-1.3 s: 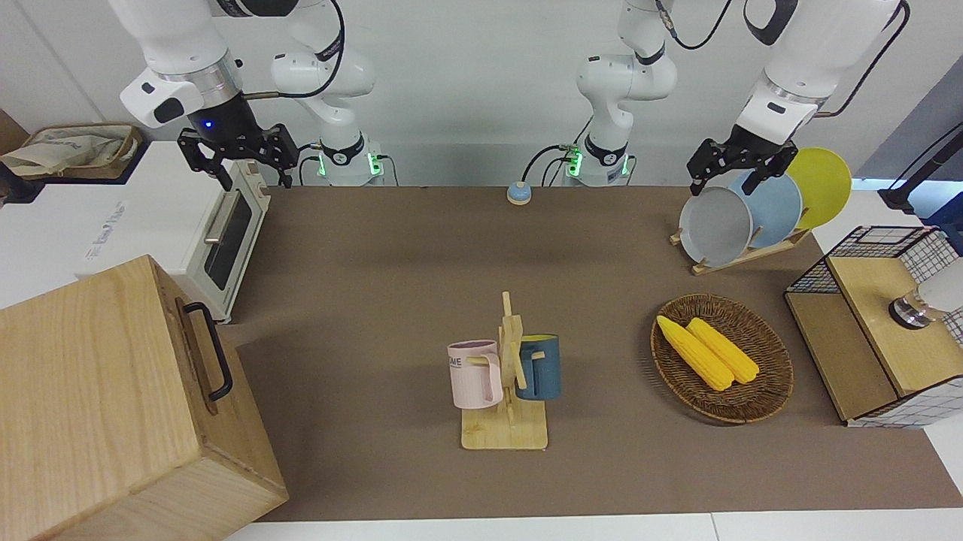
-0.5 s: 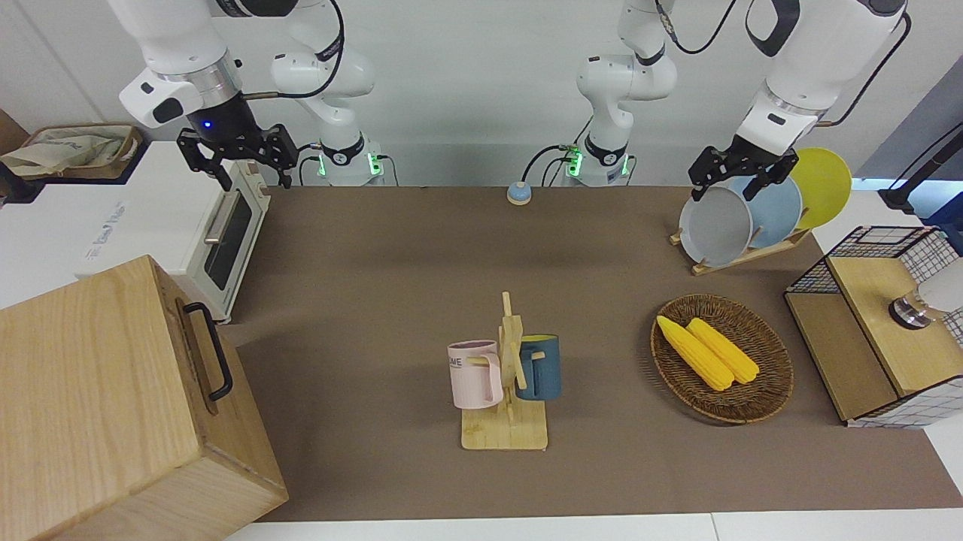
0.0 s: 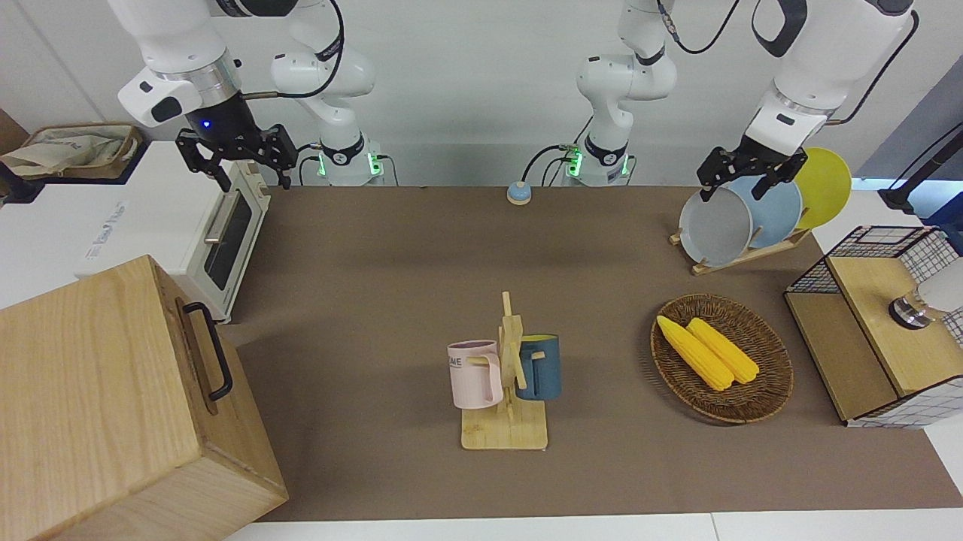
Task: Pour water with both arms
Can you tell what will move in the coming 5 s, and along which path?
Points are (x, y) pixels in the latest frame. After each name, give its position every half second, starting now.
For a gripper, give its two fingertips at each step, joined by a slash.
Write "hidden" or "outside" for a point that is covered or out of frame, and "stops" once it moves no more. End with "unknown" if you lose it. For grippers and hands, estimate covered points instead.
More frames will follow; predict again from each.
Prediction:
left gripper: (226, 191)/(287, 188) (285, 227)/(344, 221) (344, 263)/(400, 253) (399, 298)/(453, 286) (410, 326)/(461, 312) (420, 354)/(467, 337) (427, 363)/(459, 349) (435, 361)/(451, 354) (439, 360)/(445, 357) stops
right gripper: (704, 200)/(757, 198) (768, 201)/(822, 197) (831, 203)/(887, 196) (892, 206)/(948, 197) (912, 238)/(955, 229) (931, 269)/(961, 260) (922, 291)/(950, 282) (921, 299)/(945, 289) (922, 304)/(942, 293) stops

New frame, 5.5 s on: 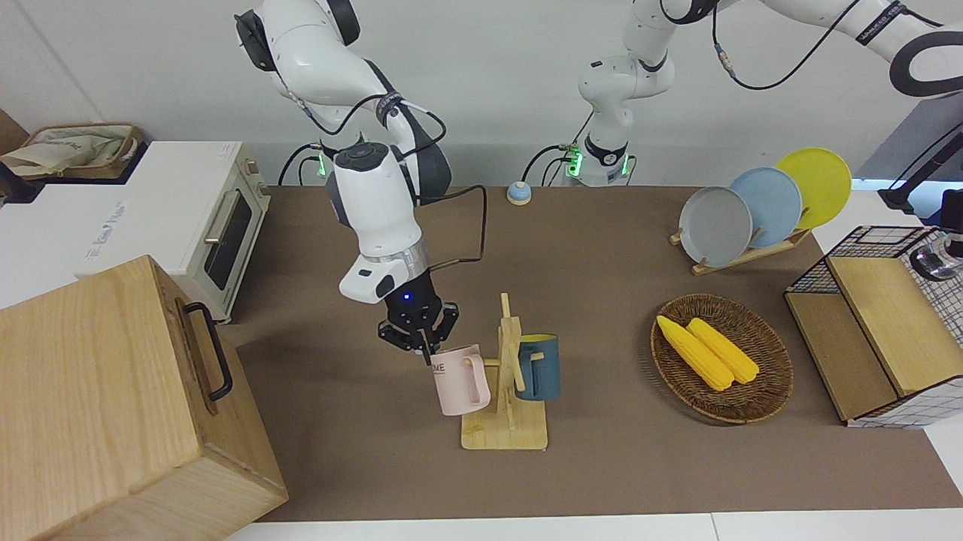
pink mug: (460, 380) (456, 380) (436, 380) (415, 379) (399, 370) (382, 361) (389, 346) (458, 311) (527, 277) (567, 276) (573, 284)
white bottle with silver cap: (943, 254) (939, 241) (935, 233) (932, 226) (913, 218) (893, 210) (859, 204) (785, 204) (711, 204) (666, 210) (652, 214)
left gripper: (426, 364)/(432, 361) (423, 364)/(429, 361) (403, 362)/(409, 359) (382, 361)/(388, 358) (366, 352)/(373, 349) (351, 343)/(357, 340) (361, 327)/(367, 324) (440, 292)/(446, 289) (519, 256)/(525, 253) (561, 254)/(567, 252) (570, 265)/(579, 261)
right gripper: (954, 252)/(961, 245) (950, 243)/(961, 234) (942, 238)/(957, 229) (935, 235)/(953, 226) (900, 232)/(922, 223) (864, 229)/(890, 220) (819, 226)/(850, 217) (751, 223)/(785, 215) (683, 221)/(721, 213) (641, 224)/(680, 219) (626, 228)/(665, 223)

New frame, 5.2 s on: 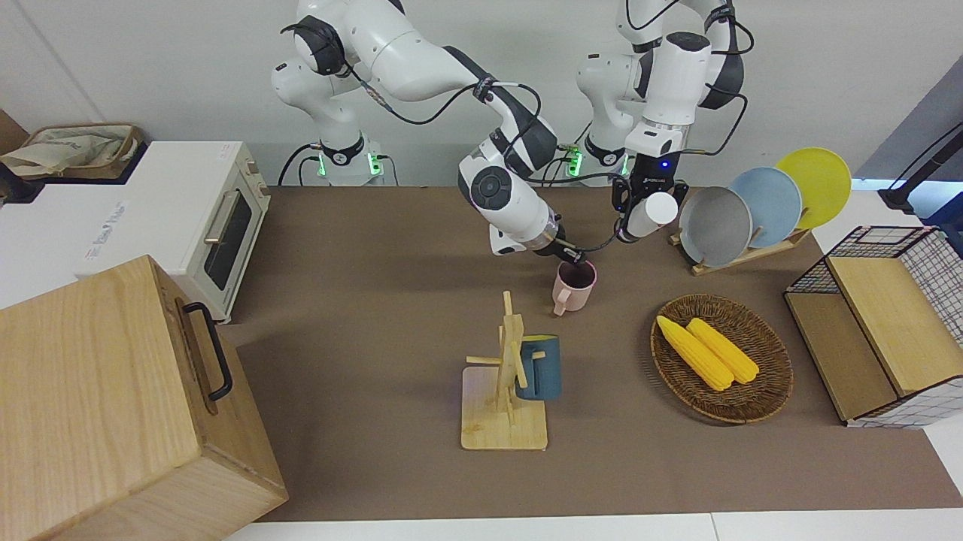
white bottle with silver cap: (648, 215) (625, 216) (602, 216) (591, 218) (589, 225) (588, 231) stops
left gripper: (572, 267)/(582, 263) (520, 248)/(530, 242) (468, 228)/(477, 221) (336, 216)/(384, 224) (254, 213)/(310, 215) (208, 202)/(270, 201) stops
right gripper: (623, 228)/(662, 224) (603, 226)/(641, 223) (582, 224)/(620, 222) (572, 223)/(610, 223) (572, 229)/(607, 229) stops

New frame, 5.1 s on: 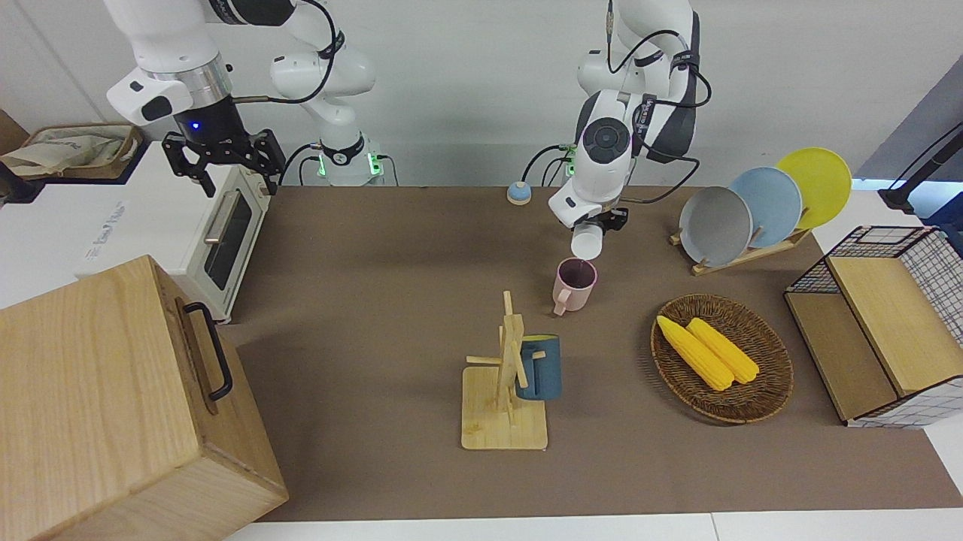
white bottle with silver cap: (587, 237) (588, 236) (588, 236) (588, 236) (590, 236) (593, 236) (596, 236) (665, 240) (740, 239) (824, 240) (896, 246)
right gripper: (572, 234)/(605, 234) (572, 233)/(606, 233) (572, 233)/(606, 233) (572, 233)/(606, 233) (573, 235)/(608, 235) (574, 239)/(611, 238) (575, 242)/(614, 240) (639, 250)/(676, 245) (709, 255)/(744, 247) (788, 263)/(819, 252) (863, 270)/(892, 257)

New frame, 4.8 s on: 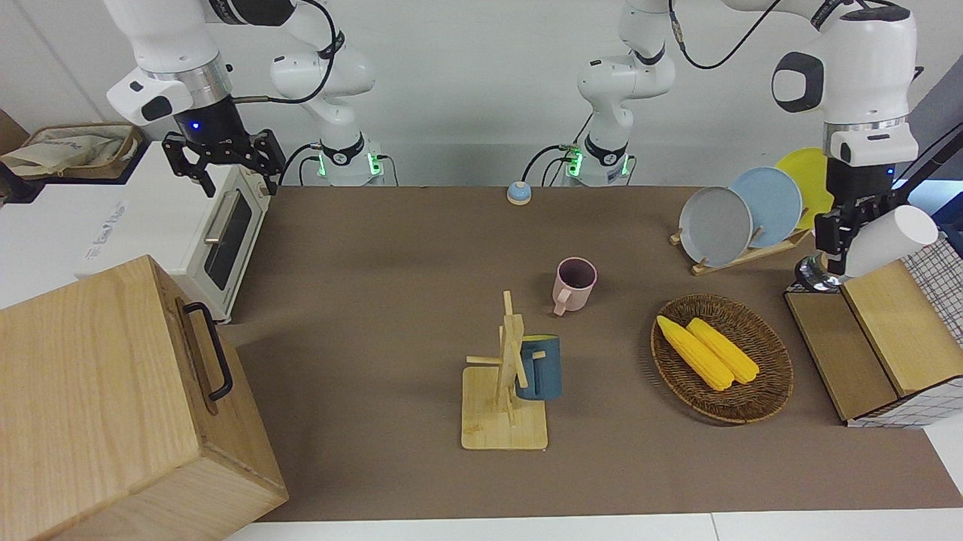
white bottle with silver cap: (876, 246) (925, 246) (937, 255) (943, 264) (940, 280) (937, 292) (937, 302) stops
right gripper: (835, 274)/(865, 260) (902, 266)/(929, 254) (939, 264)/(959, 253) (947, 265)/(961, 256) (939, 279)/(959, 270) (934, 294)/(955, 285) (931, 308)/(952, 297) (929, 314)/(952, 303) (927, 310)/(954, 300) (927, 303)/(957, 293) (919, 293)/(960, 283)

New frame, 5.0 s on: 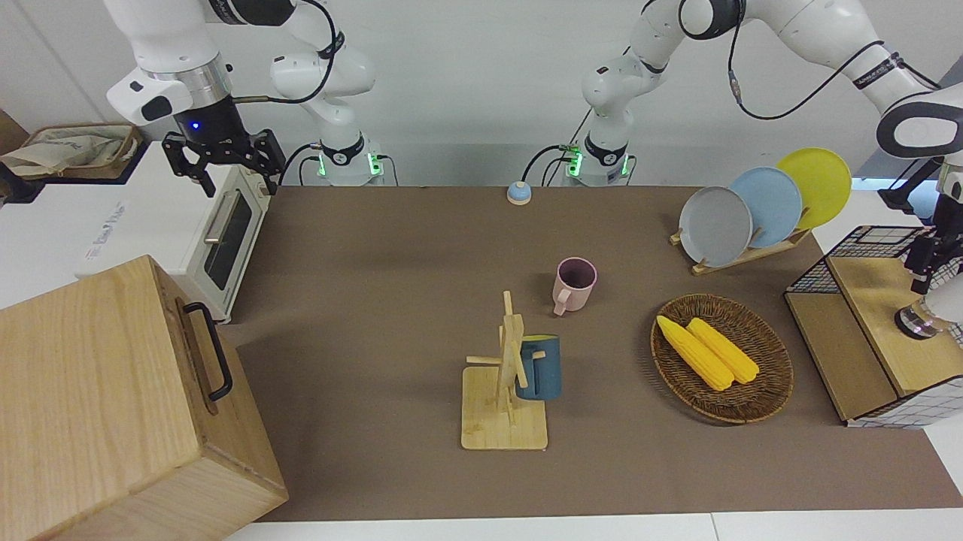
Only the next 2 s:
right gripper: (919, 293)/(960, 283) (905, 259)/(960, 257) (849, 239)/(905, 237) (790, 219)/(845, 218) (731, 200)/(785, 198)

